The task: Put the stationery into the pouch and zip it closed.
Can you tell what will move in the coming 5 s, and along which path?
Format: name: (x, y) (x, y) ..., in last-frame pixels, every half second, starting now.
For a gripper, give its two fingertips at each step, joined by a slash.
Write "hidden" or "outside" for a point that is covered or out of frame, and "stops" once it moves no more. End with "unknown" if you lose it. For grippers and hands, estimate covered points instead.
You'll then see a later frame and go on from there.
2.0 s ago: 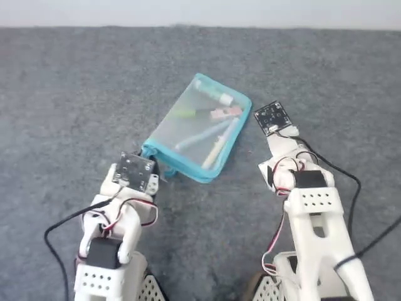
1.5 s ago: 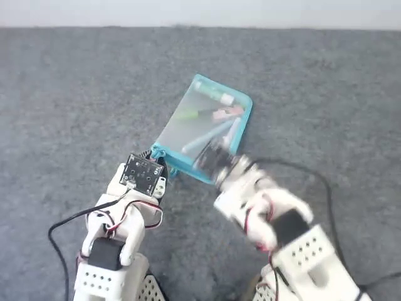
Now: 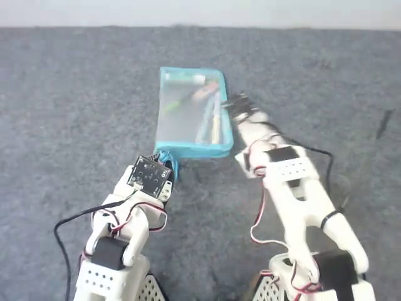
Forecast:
translucent pouch with blue zipper: (194, 114) (195, 119) (195, 119) (195, 120) (194, 121) (195, 122) (195, 127) stops
left gripper: (162, 152)/(166, 154) (165, 154)/(169, 156) (167, 156)/(171, 157) (167, 156)/(171, 157) (167, 156)/(171, 157) (167, 156)/(171, 157) (149, 150)/(164, 153) (134, 144)/(153, 146) (109, 147)/(128, 143) (94, 162)/(110, 156) (87, 183)/(98, 179)
right gripper: (244, 148)/(248, 146) (256, 149)/(260, 147) (226, 152)/(230, 150) (223, 150)/(227, 150) (220, 149)/(224, 149) (234, 145)/(238, 146) (262, 144)/(266, 144) (272, 169)/(276, 168) (284, 189)/(289, 188) (290, 196)/(294, 195) (289, 197)/(294, 196)

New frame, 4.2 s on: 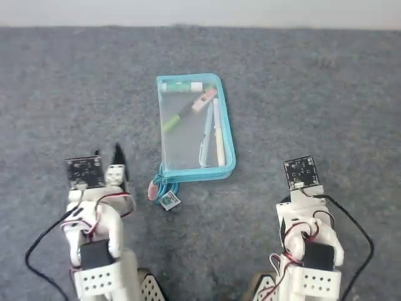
left gripper: (98, 150)/(117, 142) (91, 171)/(105, 165) (84, 192)/(93, 188) (80, 204)/(86, 202) stops

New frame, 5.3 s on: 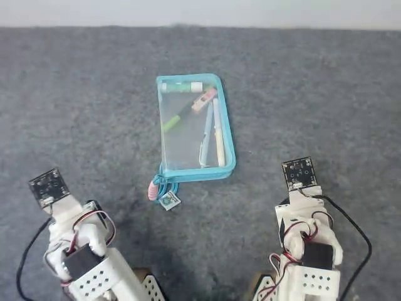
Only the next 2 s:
left gripper: (80, 204)/(86, 202) (137, 189)/(156, 191) (140, 190)/(160, 192) (143, 190)/(164, 193) (146, 190)/(167, 194)

